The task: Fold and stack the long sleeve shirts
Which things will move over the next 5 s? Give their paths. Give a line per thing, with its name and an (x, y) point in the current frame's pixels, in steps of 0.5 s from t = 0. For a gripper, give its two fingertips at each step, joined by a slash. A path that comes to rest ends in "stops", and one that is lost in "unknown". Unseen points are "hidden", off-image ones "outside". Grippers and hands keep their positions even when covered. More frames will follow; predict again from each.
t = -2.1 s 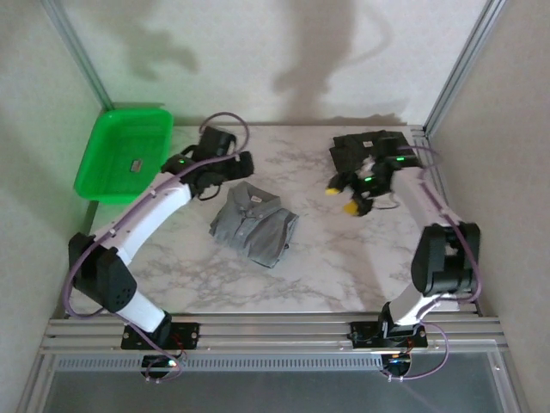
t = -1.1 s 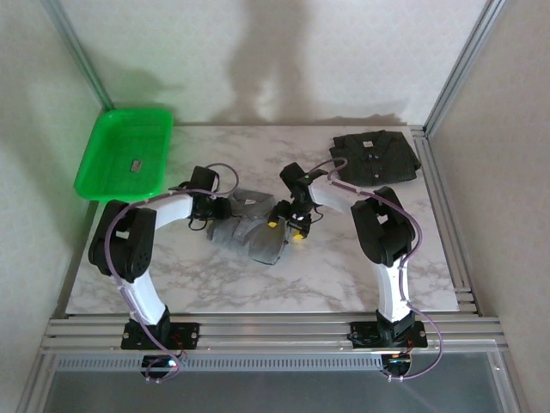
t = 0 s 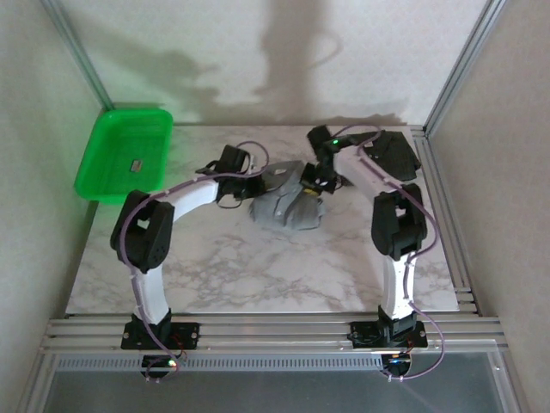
grey folded shirt: (287, 196) (333, 168) (362, 156) (373, 155) stops
robot's left gripper: (264, 190)/(265, 190) (315, 163)/(316, 163) (339, 156)/(339, 155) (340, 164)/(348, 158) (306, 152)/(324, 141) (205, 126)/(230, 113) (130, 227)/(157, 210) (143, 206)/(171, 198) (149, 200)/(178, 194) stops
robot's right gripper: (310, 192)/(310, 192) (360, 154)/(361, 154) (381, 145)/(381, 145) (394, 140)/(396, 141) (397, 118)/(415, 129) (353, 132)/(380, 140) (373, 208)/(401, 218) (363, 196)/(393, 199) (367, 201)/(396, 206) stops

